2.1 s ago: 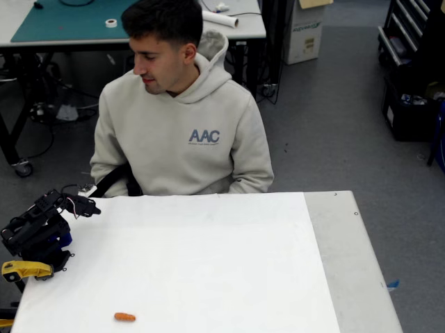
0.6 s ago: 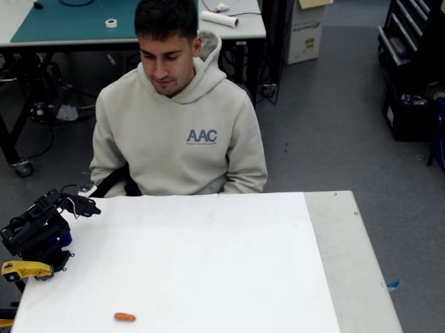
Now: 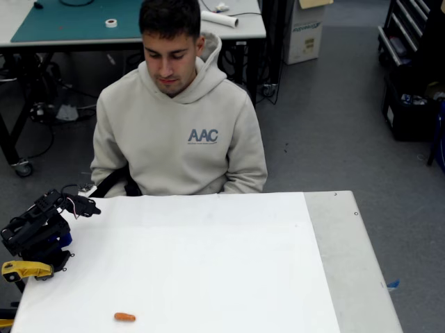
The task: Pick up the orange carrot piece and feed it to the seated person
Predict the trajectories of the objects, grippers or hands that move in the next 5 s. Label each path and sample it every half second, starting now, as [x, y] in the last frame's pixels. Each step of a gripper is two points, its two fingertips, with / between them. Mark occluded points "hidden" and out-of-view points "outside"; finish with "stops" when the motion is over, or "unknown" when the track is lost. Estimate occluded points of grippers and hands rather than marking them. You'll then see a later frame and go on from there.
gripper: [101, 213]/[101, 213] [101, 213]/[101, 213] [101, 213]/[101, 213] [101, 213]/[101, 213] [101, 213]/[101, 213] [101, 213]/[101, 213] [99, 216]/[100, 216] [109, 214]/[109, 214] [117, 228]/[117, 228] [125, 250]/[125, 250] [126, 282]/[126, 282]

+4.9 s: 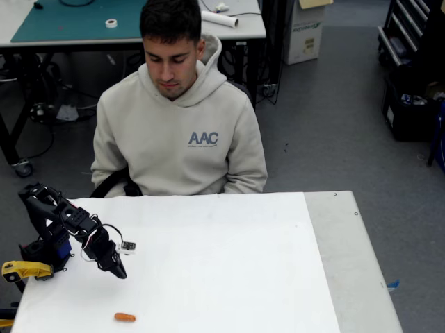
orange carrot piece: [124, 317] [124, 317] [124, 317] [124, 317] [124, 317] [124, 319] [124, 324] [124, 326] [132, 317] [145, 301] [158, 285]
gripper: [127, 277]/[127, 277] [125, 302]/[125, 302] [123, 306]/[123, 306] [125, 307]/[124, 309] [125, 308]/[122, 315] [120, 315]/[116, 323] [125, 320]/[121, 327] [120, 326]/outside [120, 327]/[117, 331] [124, 323]/[121, 327] [155, 287]/[153, 290]

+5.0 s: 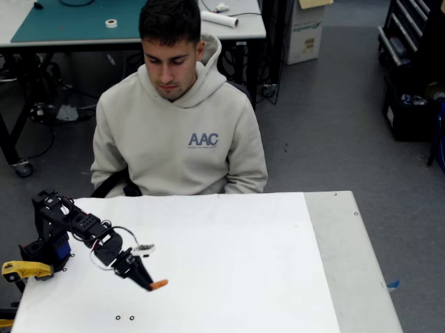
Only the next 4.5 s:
orange carrot piece: [158, 285] [183, 238] [191, 183] [191, 148] [171, 127] [159, 114] [154, 108] stops
gripper: [155, 287]/[153, 290] [181, 241]/[183, 240] [193, 185]/[194, 182] [193, 151]/[192, 147] [172, 124]/[169, 122] [165, 117]/[161, 116] [156, 106]/[152, 105] stops

